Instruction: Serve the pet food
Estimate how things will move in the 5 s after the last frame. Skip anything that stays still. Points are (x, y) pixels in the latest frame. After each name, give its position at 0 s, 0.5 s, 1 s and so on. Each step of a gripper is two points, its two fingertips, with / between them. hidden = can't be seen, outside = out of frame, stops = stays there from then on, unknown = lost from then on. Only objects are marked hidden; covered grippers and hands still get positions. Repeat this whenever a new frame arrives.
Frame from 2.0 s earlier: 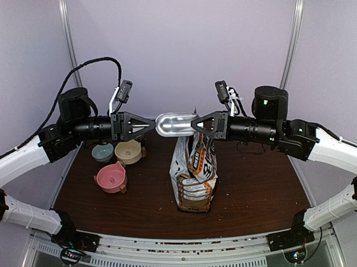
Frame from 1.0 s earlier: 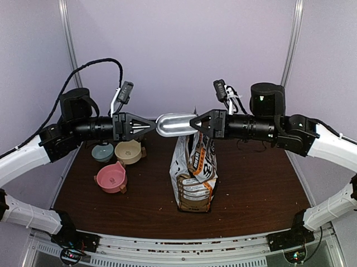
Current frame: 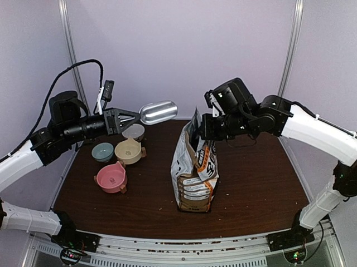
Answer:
metal scoop: (155, 113) (165, 113) (162, 125) (141, 154) (135, 168) (150, 172) (172, 177) (187, 170) (174, 162) (171, 158) (170, 154)
pet food bag: (195, 168) (198, 167) (194, 168) (176, 176) (166, 181) (173, 182) (186, 183) (199, 179) (200, 177) (202, 175) (203, 174)
robot's left gripper: (138, 117)/(139, 116) (141, 111)/(142, 111) (152, 123)/(154, 123) (124, 151)/(126, 151) (120, 163)/(123, 163) (131, 171)/(133, 171) (157, 173)/(159, 173) (171, 167)/(173, 166) (159, 161)/(160, 159) (155, 157)/(156, 156) (153, 154)/(153, 152)
robot's right gripper: (200, 131)/(200, 131) (223, 125)/(223, 125) (196, 131)/(196, 131) (142, 150)/(142, 150) (133, 161)/(133, 161) (134, 162)/(134, 162) (158, 160)/(158, 160) (181, 153)/(181, 153) (188, 150)/(188, 150) (195, 146)/(195, 146) (198, 146)/(198, 146)

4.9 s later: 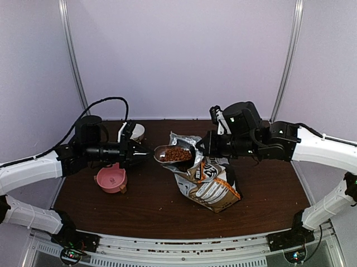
metal scoop: (170, 154) (169, 150) (163, 144) (152, 136) (121, 138) (111, 148) (112, 147) (113, 146) (114, 144) (115, 143) (116, 136)
robot's left gripper: (153, 154)/(153, 153) (152, 151)/(152, 150) (149, 148)/(149, 146) (141, 141)/(141, 139) (109, 142)/(110, 139) (101, 152)/(102, 150) (102, 150)/(103, 147) (104, 149)/(105, 147) (105, 144)/(107, 142) stops

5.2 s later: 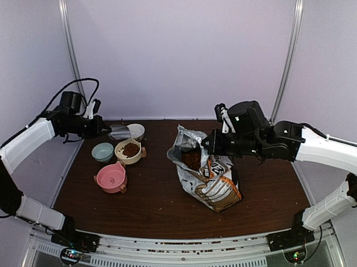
metal scoop: (118, 132) (139, 146) (148, 166) (162, 181) (180, 177) (188, 169) (179, 165) (176, 164) (174, 160) (173, 155) (162, 148)
pet food bag: (205, 171) (202, 175) (196, 182) (190, 188) (202, 185) (213, 181) (214, 180) stops
robot's left gripper: (109, 132)/(111, 131) (127, 137)/(128, 137) (135, 162)/(136, 163) (145, 182)/(147, 181) (175, 178)/(177, 178) (176, 163)/(177, 163) (164, 164)/(165, 163) (160, 163)/(161, 161) (157, 161)/(157, 159) (156, 156)/(156, 154) (149, 148)/(149, 146)
robot's right gripper: (203, 143)/(203, 143) (185, 154)/(185, 154) (171, 164)/(171, 164) (160, 168)/(160, 168) (184, 163)/(184, 163) (200, 156)/(200, 156) (203, 155)/(203, 155) (203, 155)/(203, 155) (205, 153)/(205, 153) stops

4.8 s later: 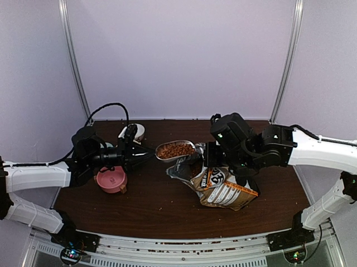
metal scoop: (172, 151) (140, 142) (112, 148) (104, 160) (100, 168) (95, 172) (91, 172) (86, 166) (96, 158) (116, 147) (162, 160)
robot's left gripper: (155, 153)/(154, 151) (127, 146)/(127, 144) (99, 154)/(99, 151) (93, 165)/(93, 163) (90, 175)/(90, 173) (85, 177)/(86, 174) (81, 174)/(82, 172) (76, 167)/(78, 166) (76, 165)/(79, 164) (102, 146)/(104, 146) (150, 155)/(152, 156)

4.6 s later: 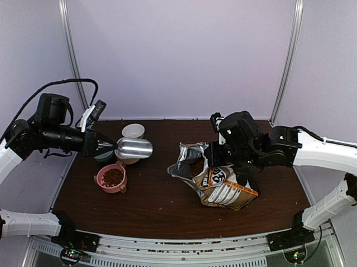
metal scoop: (131, 148) (170, 163) (201, 173) (204, 167) (194, 160) (188, 157) (186, 152) (171, 143) (133, 145) (110, 148) (108, 144)
robot's left gripper: (115, 145)/(116, 146) (157, 160)/(159, 160) (190, 171)/(193, 172) (202, 168)/(204, 169) (178, 158)/(180, 157) (167, 159)/(168, 158) (167, 153)/(167, 152) (161, 148)/(161, 146) (115, 146)/(116, 144) (99, 149)/(100, 148) (99, 144)/(101, 142)
robot's right gripper: (205, 153)/(205, 153) (198, 157)/(198, 157) (198, 156)/(198, 156) (207, 155)/(207, 155) (210, 152)/(210, 152) (216, 150)/(216, 150) stops

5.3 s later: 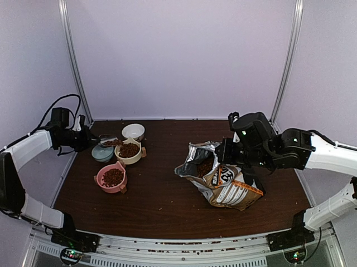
metal scoop: (107, 141) (105, 137) (111, 138) (159, 154) (187, 181) (199, 176) (195, 163) (186, 165) (185, 155) (161, 146) (123, 149)
pet food bag: (221, 177) (221, 177) (221, 177) (218, 180) (215, 183) (218, 181) (222, 179) stops
robot's left gripper: (98, 141)/(100, 140) (98, 137)/(99, 136) (102, 137)/(104, 137) (144, 149)/(145, 149) (173, 178)/(175, 178) (197, 176)/(199, 176) (183, 162)/(184, 161) (170, 166)/(171, 165) (167, 157)/(167, 156) (145, 148)/(145, 146) (104, 154)/(105, 151)
robot's right gripper: (217, 150)/(217, 150) (217, 150)/(217, 150) (217, 150)/(217, 150) (208, 154)/(208, 154) (196, 160)/(196, 160) (204, 158)/(204, 158) (212, 154)/(212, 154) (214, 153)/(214, 153) stops

